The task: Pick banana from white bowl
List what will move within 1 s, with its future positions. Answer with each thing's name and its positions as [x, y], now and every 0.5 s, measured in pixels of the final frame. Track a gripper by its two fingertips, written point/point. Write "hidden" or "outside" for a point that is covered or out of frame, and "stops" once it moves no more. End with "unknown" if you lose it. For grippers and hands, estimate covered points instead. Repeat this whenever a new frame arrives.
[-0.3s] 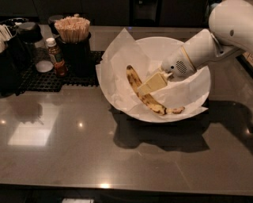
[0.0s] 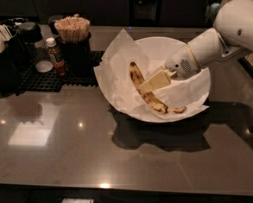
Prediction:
spotted ripe banana: [149, 96] [151, 89] [153, 80]
robot gripper: [141, 89]/[140, 85] [145, 83]/[144, 78] [148, 74]/[147, 68]

